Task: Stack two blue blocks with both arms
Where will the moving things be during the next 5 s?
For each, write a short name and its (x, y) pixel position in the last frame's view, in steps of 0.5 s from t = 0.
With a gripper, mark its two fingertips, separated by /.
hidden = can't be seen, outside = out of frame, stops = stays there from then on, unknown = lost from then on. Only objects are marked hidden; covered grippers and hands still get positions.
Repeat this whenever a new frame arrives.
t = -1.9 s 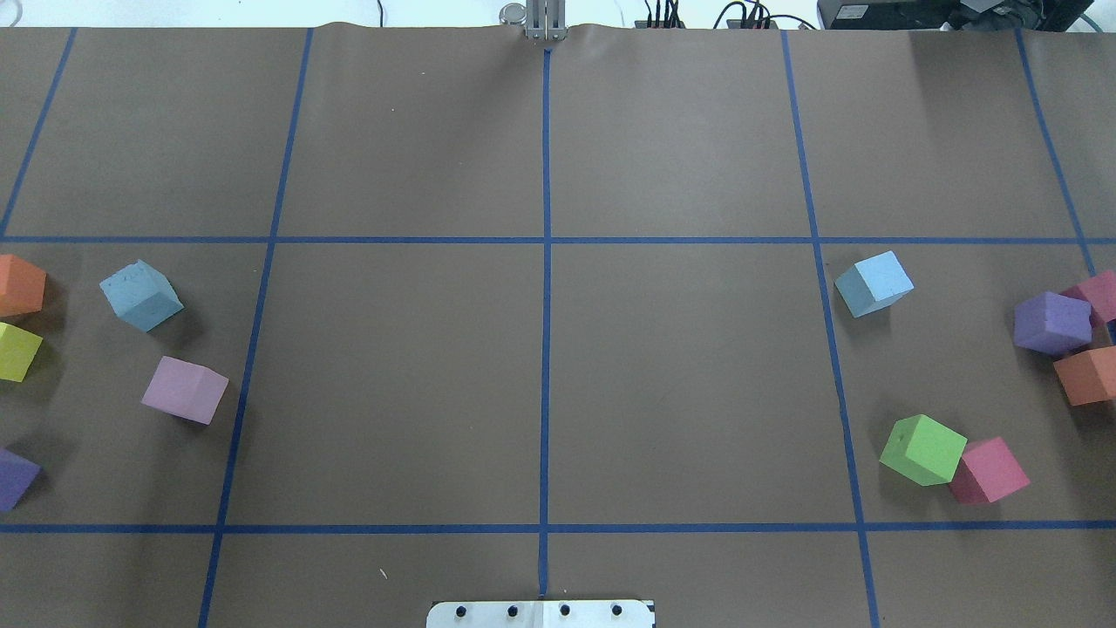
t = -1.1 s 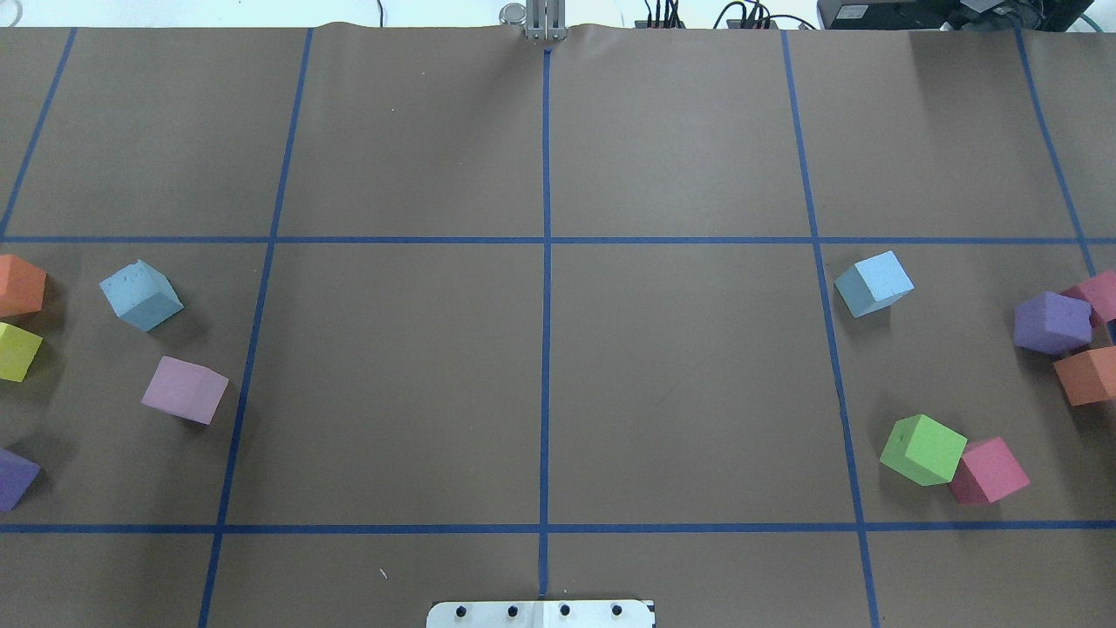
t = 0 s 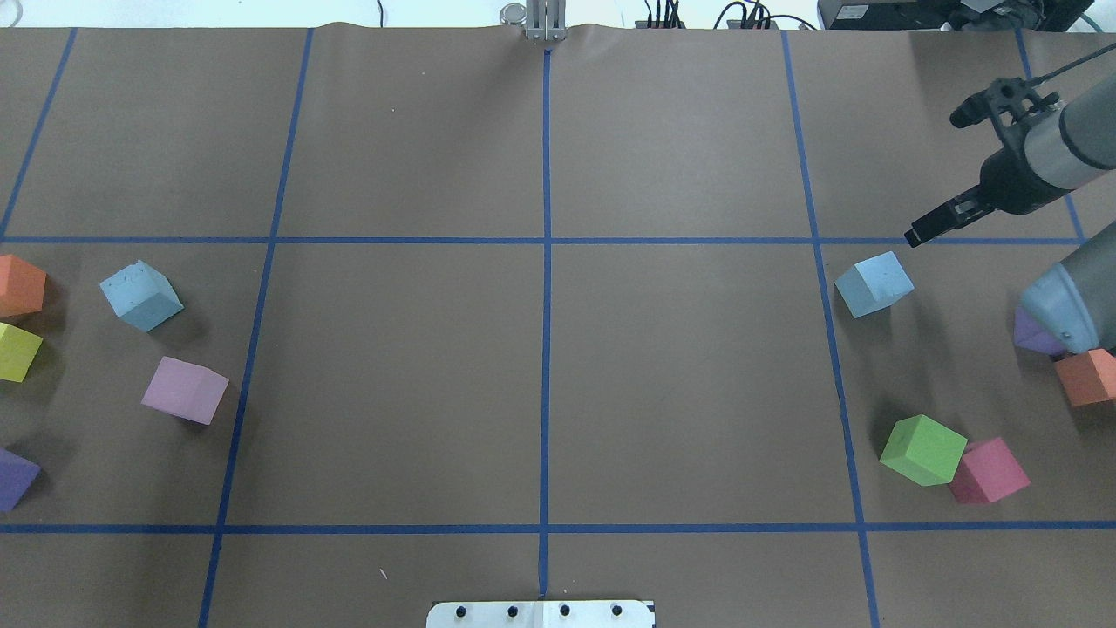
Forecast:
light blue block: (874, 283) (874, 283) (868, 282) (863, 281) (791, 284) (652, 289) (556, 319) (534, 337) stops
robot's right gripper: (913, 239)/(962, 215) (859, 267)/(912, 247) (848, 290)/(901, 269) (845, 308)/(890, 289) (801, 285)/(835, 273) (637, 289)/(676, 286) (531, 335)/(571, 335) (516, 356)/(556, 355) (515, 348)/(570, 345) (515, 264)/(586, 262) (684, 174)/(751, 160)

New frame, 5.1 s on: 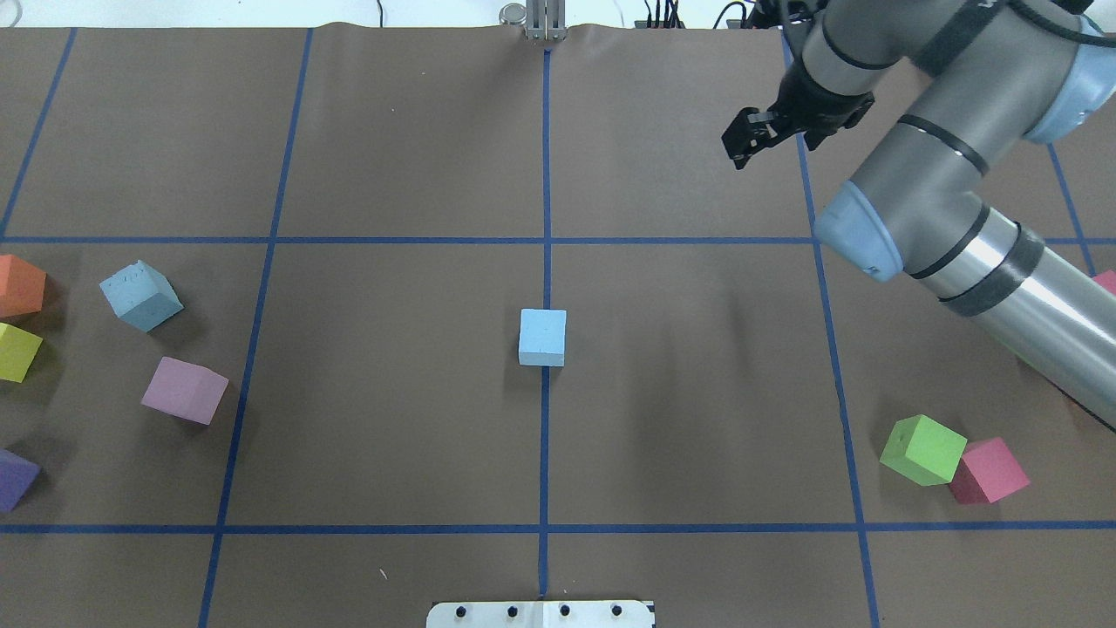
light blue block: (141, 295) (141, 295) (141, 295) (141, 295) (141, 295) (141, 295) (141, 297) (151, 294) (233, 272) (352, 260) (420, 275)
robot's left gripper: outside outside/(60, 163) (62, 244)/(135, 239) (53, 278)/(127, 265) (81, 296)/(150, 272) (104, 313)/(169, 289) (111, 316)/(171, 294) (139, 312)/(178, 299) (213, 266)/(250, 255) (352, 268)/(393, 261) (469, 287)/(510, 284)
robot's right gripper: (732, 166)/(797, 149) (934, 141)/(999, 121) (1097, 173)/outside outside outside outside outside outside outside outside outside

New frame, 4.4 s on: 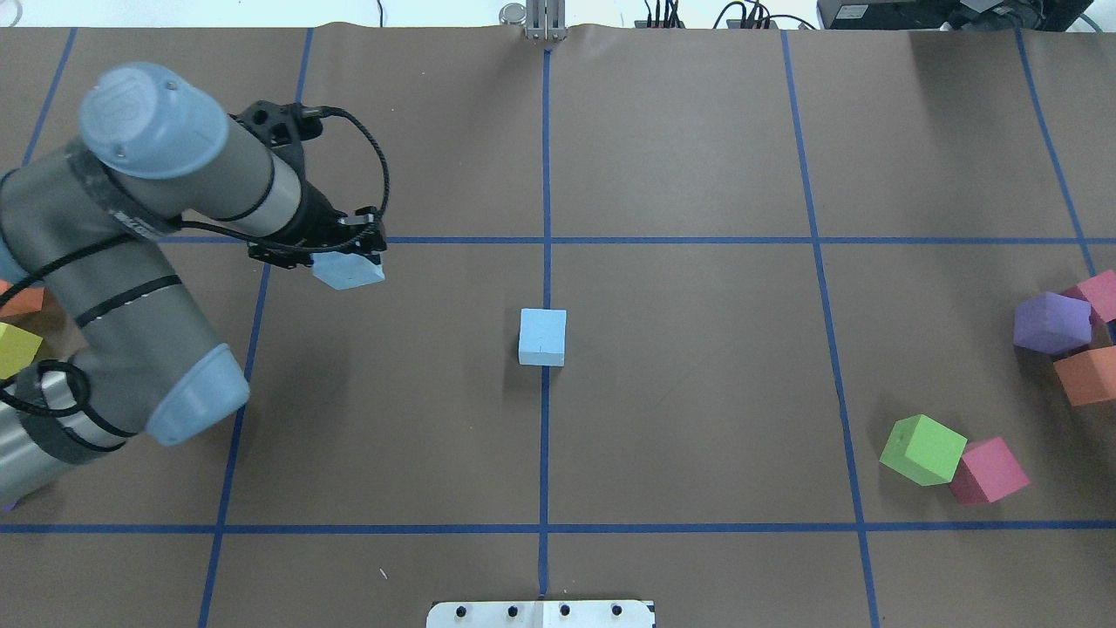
light blue block: (345, 258) (413, 273) (481, 288) (530, 305) (536, 322) (538, 327) stops
robot's left gripper: (334, 265)/(375, 257) (459, 285)/(502, 282) (509, 292)/(549, 294) (512, 308)/(552, 312) (517, 326)/(558, 330) (520, 330)/(560, 334) (520, 336)/(560, 340) (517, 335)/(566, 339) (509, 319)/(581, 323) (409, 284)/(485, 289) (208, 204)/(277, 226)

